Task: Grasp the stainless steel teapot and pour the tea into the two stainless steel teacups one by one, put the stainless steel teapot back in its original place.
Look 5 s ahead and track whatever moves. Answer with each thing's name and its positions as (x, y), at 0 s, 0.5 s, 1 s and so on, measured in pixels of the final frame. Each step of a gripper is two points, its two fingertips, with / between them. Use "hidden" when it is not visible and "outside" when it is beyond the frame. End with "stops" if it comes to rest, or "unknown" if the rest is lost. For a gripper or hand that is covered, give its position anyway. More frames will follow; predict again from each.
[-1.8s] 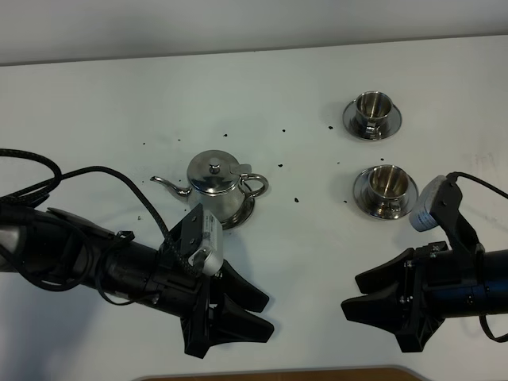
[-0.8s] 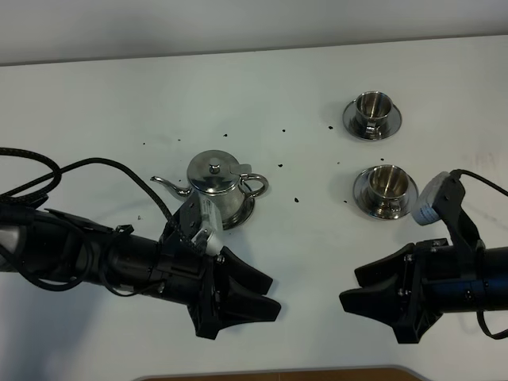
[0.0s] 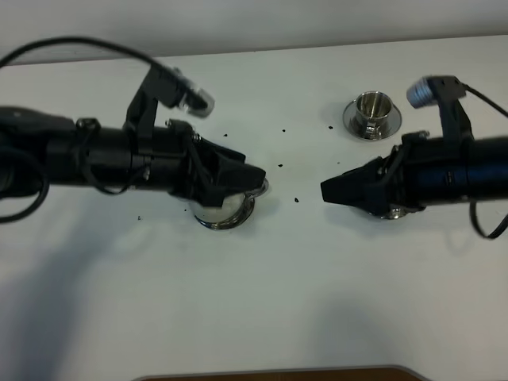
left gripper: (245, 160)/(264, 177) (202, 117)/(219, 124) (197, 103)/(222, 108) (200, 98)/(231, 100) (214, 97)/(245, 99) (217, 96)/(247, 99) (217, 94)/(246, 98) (218, 88)/(248, 93) (224, 83)/(253, 88) (255, 79)/(285, 83) (289, 60)/(314, 64)
right gripper: (335, 183)/(323, 191) (416, 132)/(433, 160) outside outside outside outside outside outside outside outside outside

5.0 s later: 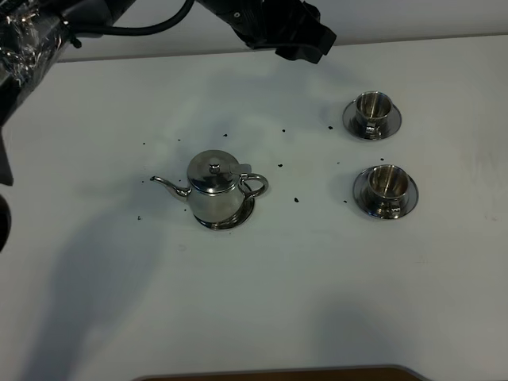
left gripper: (292, 59)/(316, 62) (297, 73)/(314, 83) (290, 102)/(314, 115) (280, 149)/(305, 163) (274, 162)/(298, 176) (266, 171)/(291, 186) (264, 180)/(288, 197) (272, 180)/(295, 197) (267, 180)/(290, 198) (258, 186)/(282, 206) (246, 202)/(270, 222)

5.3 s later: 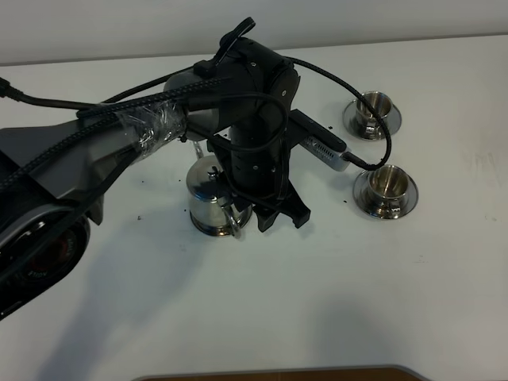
left gripper: (240, 211)/(263, 231) (246, 217)/(269, 238) (232, 232)/(255, 251) (225, 237)/(249, 257) (219, 220)/(250, 230) (197, 211)/(235, 212) (171, 233)/(210, 238) (181, 233)/(217, 237) (191, 232)/(225, 235) (201, 232)/(232, 233) (201, 232)/(232, 233)

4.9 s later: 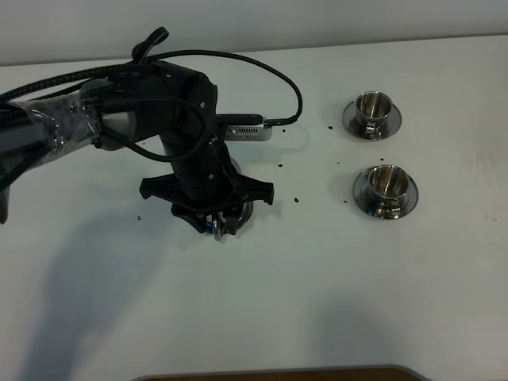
stainless steel teapot: (216, 192) (217, 191) (217, 191) (219, 189) (220, 187) (220, 186) (219, 183) (233, 160) (265, 142) (291, 147) (300, 145)
left gripper: (202, 232)/(233, 233) (199, 234)/(229, 233) (202, 231)/(229, 230) (208, 230)/(223, 230) (209, 228)/(221, 228) (206, 226)/(217, 228) (203, 222)/(213, 225) (210, 197)/(219, 200) (232, 168)/(239, 174) (253, 160)/(256, 168) (262, 152)/(263, 161)

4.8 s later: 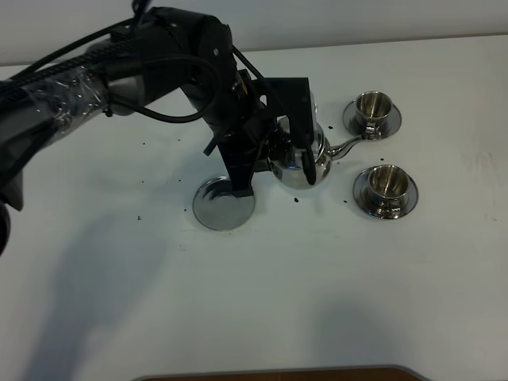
stainless steel teapot: (299, 151) (302, 134) (302, 129) (311, 137) (319, 142) (321, 142) (325, 138) (327, 136) (332, 135) (338, 133) (342, 130)
left gripper: (260, 157)/(261, 166) (265, 140)/(266, 149) (266, 135)/(267, 144) (277, 133)/(276, 142) (287, 129)/(284, 138) (291, 126)/(288, 134) (295, 122)/(292, 130) (297, 121)/(293, 129) (304, 116)/(300, 124) (315, 110)/(310, 117) (323, 104)/(318, 111)

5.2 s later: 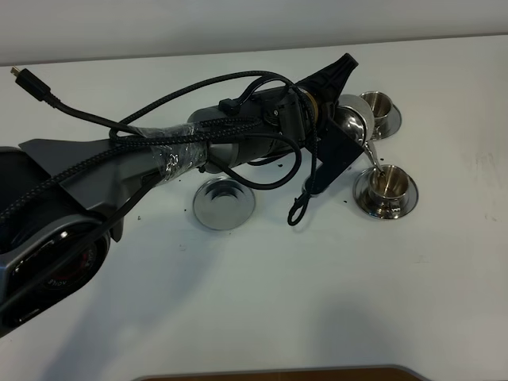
stainless steel teapot: (344, 128) (345, 125) (351, 117) (356, 111) (358, 109) (357, 110) (351, 118) (345, 126) (337, 144) (324, 183) (314, 200)
left gripper: (327, 102)/(321, 108) (330, 99)/(325, 105) (336, 91)/(331, 96) (342, 84)/(336, 90) (346, 82)/(340, 87) (343, 86)/(337, 91) (328, 101)/(324, 108) (313, 117)/(311, 124) (298, 140)/(297, 148) (281, 179)/(281, 188) (271, 198)/(271, 207)

